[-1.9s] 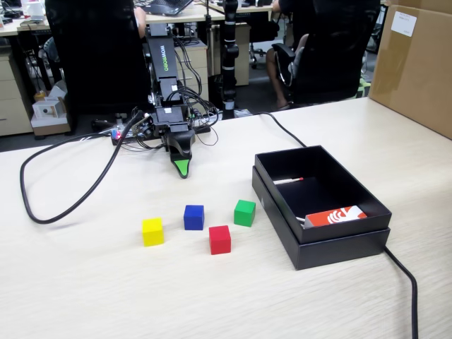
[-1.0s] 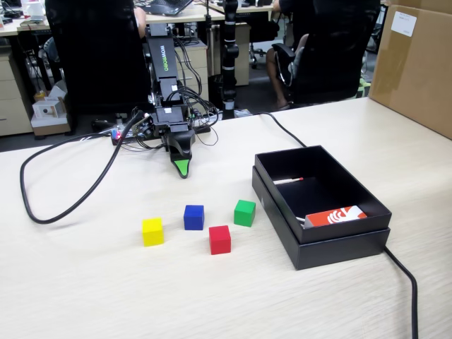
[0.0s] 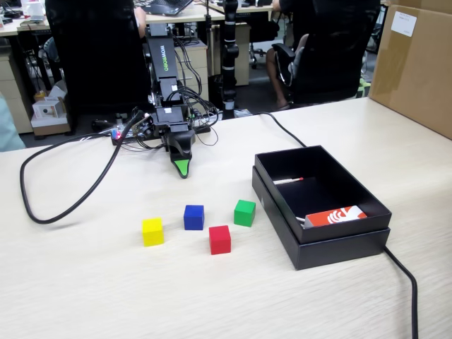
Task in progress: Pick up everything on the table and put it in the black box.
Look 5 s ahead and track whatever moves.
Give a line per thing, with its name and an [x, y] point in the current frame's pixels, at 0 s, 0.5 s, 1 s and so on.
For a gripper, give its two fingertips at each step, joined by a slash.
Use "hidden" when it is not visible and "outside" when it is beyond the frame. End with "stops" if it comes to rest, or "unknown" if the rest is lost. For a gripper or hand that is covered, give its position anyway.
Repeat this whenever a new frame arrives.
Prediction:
yellow cube: [153, 232] [153, 232] [153, 232] [168, 219] [205, 188] [242, 158] [271, 149] [287, 174] [296, 189] stops
black gripper with green pad: [184, 177]/[184, 158] [178, 166]/[177, 162] [165, 176]/[163, 182] [165, 193]/[163, 200] [201, 176]/[206, 180] [236, 159]/[248, 160] [263, 156]/[280, 157] [275, 175]/[295, 179] [267, 167]/[286, 165] [218, 173]/[225, 173] [184, 206]/[182, 220]

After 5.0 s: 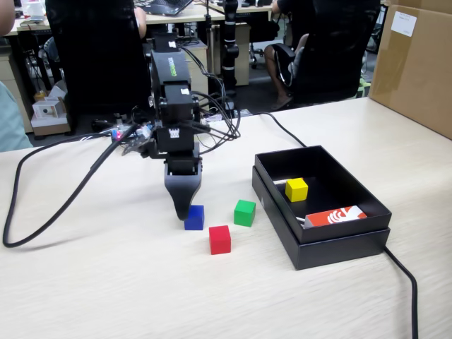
blue cube: [194, 218] [194, 218] [228, 170] [247, 180] [267, 190] [286, 199] stops
red cube: [220, 239] [220, 239] [220, 239] [220, 239] [220, 239] [220, 239] [220, 239] [220, 239] [227, 217] [269, 166] [292, 161]
black gripper with green pad: [184, 206]/[182, 220] [188, 218]/[188, 228] [222, 176]/[226, 183] [234, 171]/[243, 176] [246, 166]/[259, 169] [258, 162]/[276, 162] [242, 194]/[254, 200] [226, 226]/[231, 239] [226, 220]/[230, 231] [264, 171]/[276, 176] [285, 162]/[300, 167]

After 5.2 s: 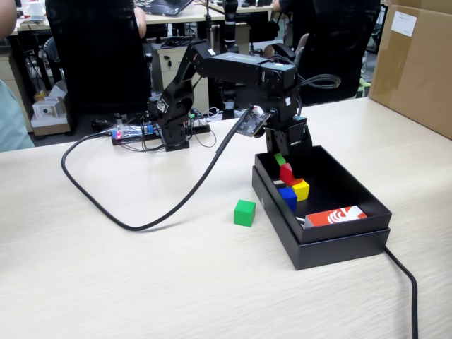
green cube: [244, 213] [244, 213] [244, 213] [244, 213] [250, 194] [259, 161] [278, 155] [283, 172] [287, 185] stops
black gripper with green pad: [284, 172]/[299, 178] [293, 157]/[314, 157] [258, 167]/[275, 170] [240, 193]/[251, 203] [244, 188]/[254, 199] [253, 164]/[264, 170] [272, 159]/[287, 164] [276, 173]/[294, 180] [277, 176]/[297, 181] [252, 145]/[274, 135] [199, 145]/[210, 133]

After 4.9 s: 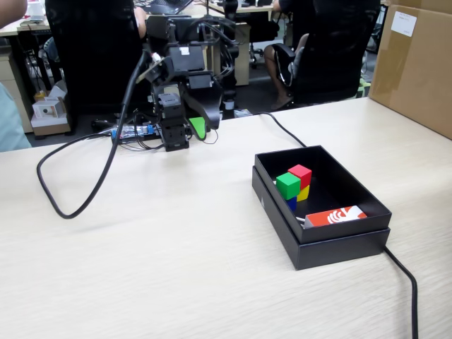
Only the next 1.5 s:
black gripper with green pad: [202, 140]/[214, 129] [187, 165]/[192, 150] [184, 176]/[189, 157] [185, 178]/[190, 156]

